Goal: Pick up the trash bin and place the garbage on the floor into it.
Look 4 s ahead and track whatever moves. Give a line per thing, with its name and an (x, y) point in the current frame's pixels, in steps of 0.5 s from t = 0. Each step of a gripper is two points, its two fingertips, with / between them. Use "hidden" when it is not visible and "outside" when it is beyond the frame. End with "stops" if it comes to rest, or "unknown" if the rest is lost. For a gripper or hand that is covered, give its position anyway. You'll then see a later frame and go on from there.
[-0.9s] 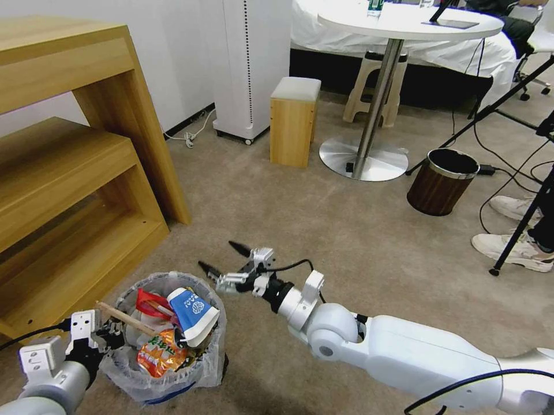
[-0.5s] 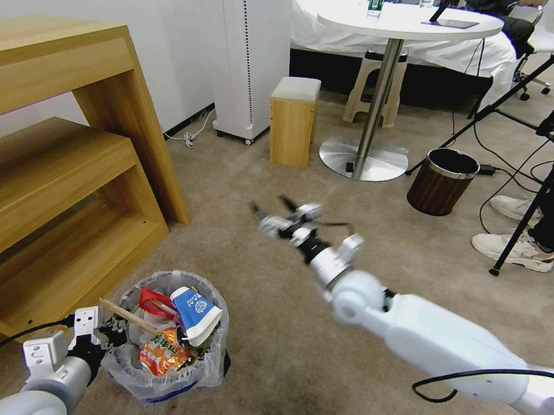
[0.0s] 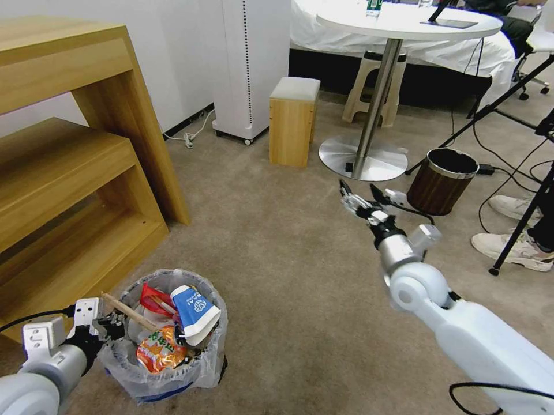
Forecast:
trash bin with plastic liner: (164, 335) (169, 349) (166, 346) (157, 345) stops
robot's left gripper: (129, 309)/(129, 309) (137, 324)/(137, 324) (132, 326)/(132, 326) (112, 328)/(132, 325) (86, 328)/(130, 323) (62, 290)/(111, 282) (67, 272)/(120, 264) (82, 292)/(135, 286) (61, 303)/(117, 292)
robot's right gripper: (369, 184)/(339, 179) (397, 205)/(366, 197) (394, 211)/(363, 202) (391, 214)/(361, 205) (386, 211)/(355, 203) (388, 210)/(356, 203) (462, 219)/(418, 212) (478, 254)/(431, 245) (433, 264)/(395, 256)

